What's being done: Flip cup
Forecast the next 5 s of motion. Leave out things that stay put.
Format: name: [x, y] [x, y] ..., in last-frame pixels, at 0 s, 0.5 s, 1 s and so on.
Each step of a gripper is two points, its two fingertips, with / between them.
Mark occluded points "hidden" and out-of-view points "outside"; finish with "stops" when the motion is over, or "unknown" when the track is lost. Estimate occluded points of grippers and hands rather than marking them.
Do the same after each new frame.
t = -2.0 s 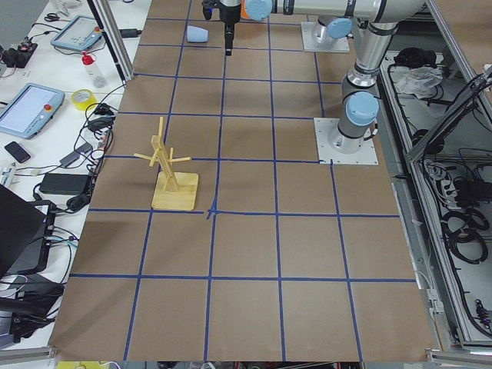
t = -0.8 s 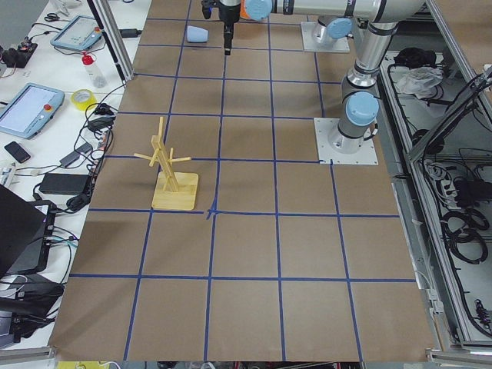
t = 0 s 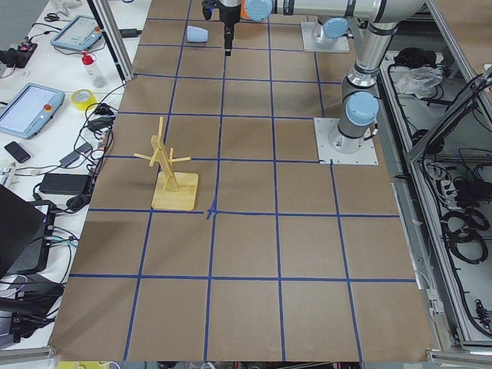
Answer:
robot's right gripper: outside outside [189, 12]/[192, 3] [189, 23]/[192, 13] [189, 29]/[192, 19] [191, 34]/[193, 25] [192, 38]/[194, 28] [193, 40]/[195, 30] [194, 41]/[196, 33] [195, 40]/[196, 36] [195, 33]/[195, 30]

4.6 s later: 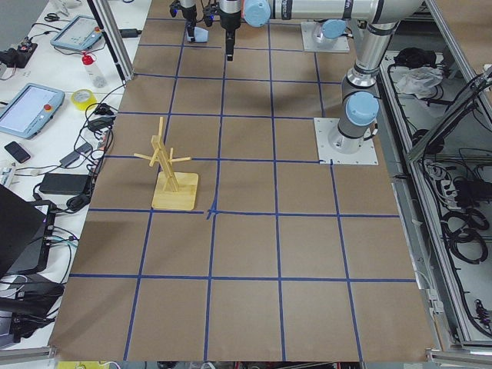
light blue cup: [198, 35] [200, 35] [202, 36] [205, 45] [206, 52] [206, 58] [207, 65] [208, 72] [209, 75] [211, 78] [213, 81]
robot's right gripper: [195, 38]/[195, 35] [196, 34]/[196, 31] [200, 45]/[199, 42] [206, 55]/[203, 53] [210, 54]/[206, 52] [209, 59]/[205, 57] [210, 74]/[205, 73] [211, 78]/[206, 77] [212, 79]/[207, 78] [214, 83]/[209, 82] [219, 90]/[210, 89]

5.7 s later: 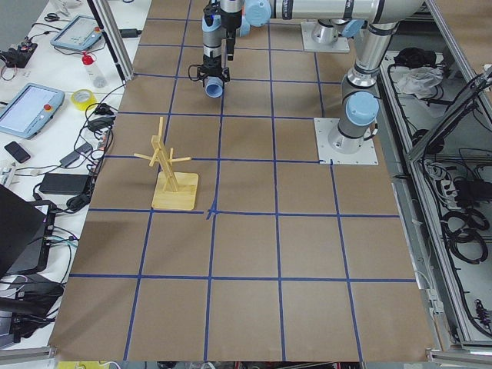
robot's left gripper: [230, 61]/[231, 47] [230, 61]/[231, 47] [230, 61]/[231, 47] [230, 61]/[231, 47] [230, 61]/[231, 47] [231, 60]/[232, 47] [221, 61]/[225, 46] [213, 70]/[217, 52] [205, 83]/[209, 64] [205, 87]/[210, 68] [209, 90]/[212, 72]
robot's right gripper: [223, 89]/[206, 88] [220, 80]/[202, 78] [219, 63]/[201, 60] [211, 32]/[197, 24] [214, 12]/[205, 2] [215, 4]/outside outside stops

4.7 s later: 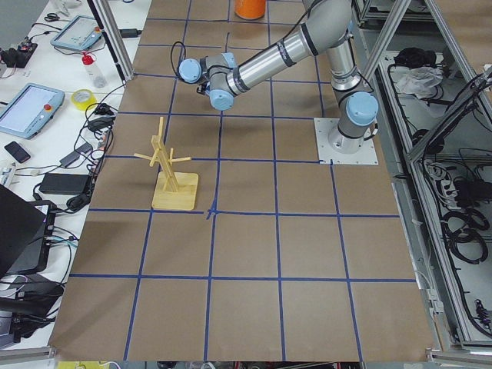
light blue cup: hidden hidden hidden hidden hidden hidden hidden hidden [189, 101] [187, 116] [188, 124]
robot's left gripper: [207, 89]/[211, 70] [211, 90]/[213, 71] [213, 87]/[214, 70] [216, 85]/[216, 73] [217, 80]/[217, 77] [215, 73]/[215, 72] [208, 66]/[208, 65] [197, 75]/[197, 74] [192, 94]/[193, 93] [191, 111]/[192, 110] [191, 116]/[191, 115]

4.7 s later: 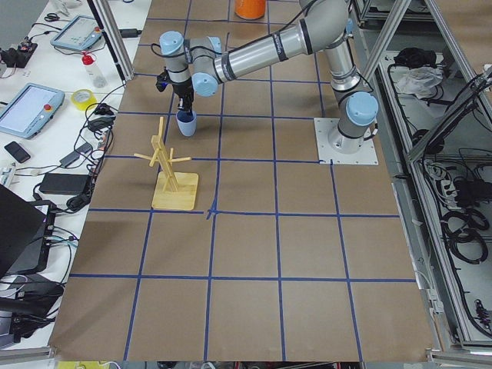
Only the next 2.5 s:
robot's left gripper: [190, 115]/[191, 114] [191, 117]/[192, 116] [191, 119]/[193, 114] [186, 112]/[191, 101] [195, 83]/[200, 70] [219, 57]/[221, 43]

